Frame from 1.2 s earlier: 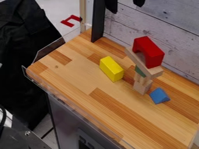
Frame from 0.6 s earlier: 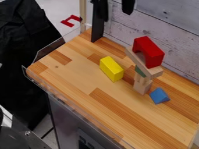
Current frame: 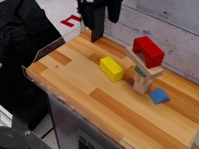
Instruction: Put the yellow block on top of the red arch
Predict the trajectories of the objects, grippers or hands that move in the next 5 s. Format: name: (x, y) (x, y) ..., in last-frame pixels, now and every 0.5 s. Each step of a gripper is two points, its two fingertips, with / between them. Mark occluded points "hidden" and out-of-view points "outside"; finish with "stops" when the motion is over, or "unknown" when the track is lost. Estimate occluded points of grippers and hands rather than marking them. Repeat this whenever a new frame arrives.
yellow block: (112, 69) (112, 69) (112, 69) (111, 70) (111, 69) (110, 57) (106, 14) hidden hidden (155, 14) (156, 26)
black robot gripper: (92, 29)/(114, 22) (98, 52)/(117, 44) (98, 58)/(117, 51) (98, 65)/(116, 58) (100, 71)/(116, 64) (102, 62)/(116, 56) (95, 34)/(109, 28) outside outside (146, 18)/(163, 12) (146, 31)/(164, 25)

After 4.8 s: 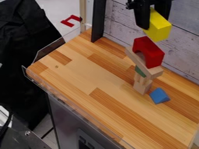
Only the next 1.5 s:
yellow block: (155, 25) (156, 28) (155, 34) (153, 39)
black robot gripper: (146, 29)/(164, 23) (147, 33)/(164, 27) (145, 39)/(163, 33) (143, 43)/(162, 37)

